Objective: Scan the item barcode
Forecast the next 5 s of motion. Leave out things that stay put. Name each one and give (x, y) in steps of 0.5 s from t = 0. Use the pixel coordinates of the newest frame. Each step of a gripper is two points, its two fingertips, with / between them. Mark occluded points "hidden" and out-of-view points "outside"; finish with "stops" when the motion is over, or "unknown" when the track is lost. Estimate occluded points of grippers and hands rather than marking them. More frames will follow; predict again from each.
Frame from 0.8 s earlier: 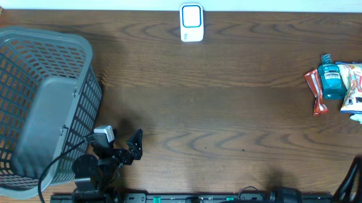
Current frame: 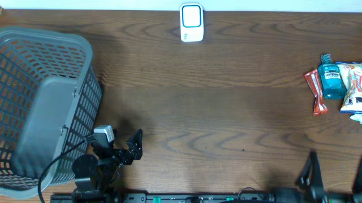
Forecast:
robot's left gripper: (116, 130)/(140, 131) (116, 130)/(140, 131) (116, 130)/(140, 131) (116, 130)/(140, 131) (116, 130)/(140, 131) (118, 128)/(142, 130) (113, 115)/(140, 120) (108, 114)/(137, 119) (107, 114)/(136, 119) stops
robot's right gripper: (314, 147)/(361, 152) (281, 108)/(315, 111) (273, 110)/(303, 114) (271, 112)/(300, 116) stops

